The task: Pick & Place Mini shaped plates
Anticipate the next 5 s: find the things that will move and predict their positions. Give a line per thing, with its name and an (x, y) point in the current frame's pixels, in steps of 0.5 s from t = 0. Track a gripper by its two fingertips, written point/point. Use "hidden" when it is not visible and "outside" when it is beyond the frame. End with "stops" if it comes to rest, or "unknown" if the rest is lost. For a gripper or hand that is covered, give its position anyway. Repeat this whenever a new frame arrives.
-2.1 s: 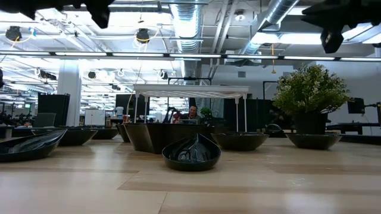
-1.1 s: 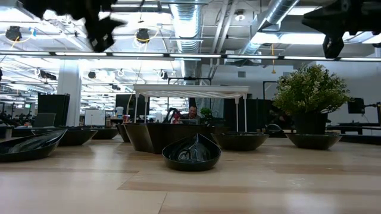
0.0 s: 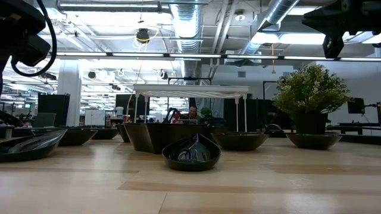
robot's left gripper: outside outside outside outside outside outside outside outside outside outside (28, 99)/(28, 99)

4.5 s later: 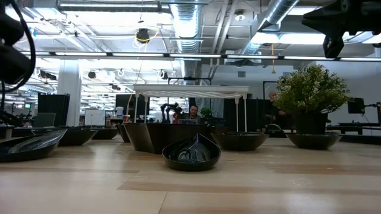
black teardrop-shaped mini plate: hidden hidden (93, 42) (138, 35) (166, 29) (166, 27) (166, 26) stops
robot's left gripper: outside (28, 99)/(28, 99) (111, 78)/(111, 78) (152, 65)/(152, 65) (160, 52)/(160, 52) (159, 50)/(159, 50) (159, 49)/(159, 49) stops
robot's right gripper: (304, 17)/(303, 21) (304, 15)/(303, 20) (288, 7)/(286, 12) outside/(255, 3) (219, 4)/(218, 7) outside/(192, 0) (174, 2)/(176, 5) (170, 8)/(173, 11) (169, 9)/(172, 11) (164, 13)/(167, 16) (166, 16)/(169, 18)

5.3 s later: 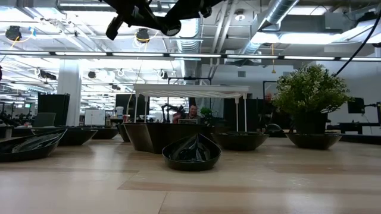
black teardrop-shaped mini plate: (168, 26) (169, 26) (170, 26) (171, 26) (173, 28) (177, 35) (188, 49) (203, 64) (217, 72) (222, 78) (222, 78)
robot's left gripper: (160, 49)/(160, 49) (160, 49)/(160, 49) (161, 48)/(161, 48) (161, 48)/(162, 47) (160, 49)/(163, 45) (157, 51)/(166, 41) (157, 50)/(166, 40) (157, 51)/(166, 42) (147, 66)/(154, 58) (125, 61)/(130, 53) (124, 66)/(128, 58)
robot's right gripper: (166, 15)/(169, 16) (168, 16)/(168, 17) (168, 17)/(169, 17) (170, 19)/(170, 19) (171, 22)/(171, 22) (175, 29)/(175, 29) (186, 45)/(186, 45) (202, 61)/(202, 61) (215, 72)/(215, 72) (223, 78)/(223, 78) (221, 78)/(221, 78)

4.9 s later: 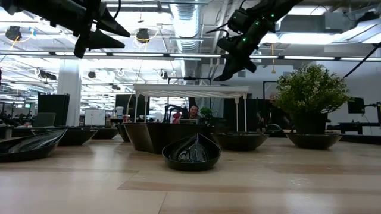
black teardrop-shaped mini plate: (222, 78) (224, 79) (226, 80) (226, 81) (226, 82) (226, 83) stops
robot's right gripper: (221, 78)/(221, 78) (223, 81)/(223, 81) (224, 81)/(224, 81) (223, 82)/(223, 82) (223, 82)/(223, 82) (223, 82)/(223, 82) (223, 82)/(224, 82) (222, 82)/(224, 82) (223, 80)/(224, 81) (224, 57)/(226, 58) (232, 42)/(233, 43)

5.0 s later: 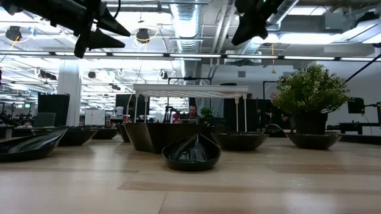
robot's left gripper: (124, 65)/(129, 57) (124, 64)/(129, 56) (126, 61)/(130, 52) (127, 47)/(128, 34) (141, 37)/(144, 23) (126, 70)/(136, 50) (53, 119)/(74, 103) (56, 102)/(78, 85) (80, 115)/(104, 100) (45, 147)/(77, 135) (18, 162)/(51, 154)
robot's right gripper: (232, 42)/(233, 43) (245, 28)/(245, 30) (267, 32)/(267, 35) (276, 38)/(276, 41) (282, 45)/(281, 48) (291, 39)/(290, 43) (296, 33)/(294, 38) (296, 37)/(295, 41) (296, 37)/(295, 41) stops

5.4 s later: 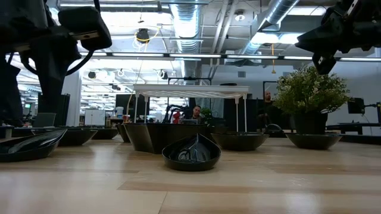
black teardrop-shaped mini plate: (27, 147) (27, 147) (27, 147) (27, 147) (27, 147) (31, 146) (40, 144) (77, 106) (150, 51) (180, 46) (182, 48)
robot's left gripper: (26, 164)/(57, 156) (37, 168)/(65, 161) (28, 172)/(56, 165) (35, 180)/(63, 172) (35, 183)/(60, 176) (38, 188)/(48, 186) (44, 185)/(45, 185) (81, 140)/(82, 140) (148, 85)/(148, 84) (172, 73)/(173, 73) (173, 74)/(173, 74)
robot's right gripper: (297, 41)/(295, 45) (297, 40)/(295, 45) (297, 40)/(295, 45) (297, 40)/(295, 45) (297, 41)/(295, 45) (297, 41)/(295, 45) (297, 41)/(295, 45) (297, 41)/(295, 45) (296, 27)/(294, 32) (284, 14)/(281, 19) (244, 23)/(243, 27)

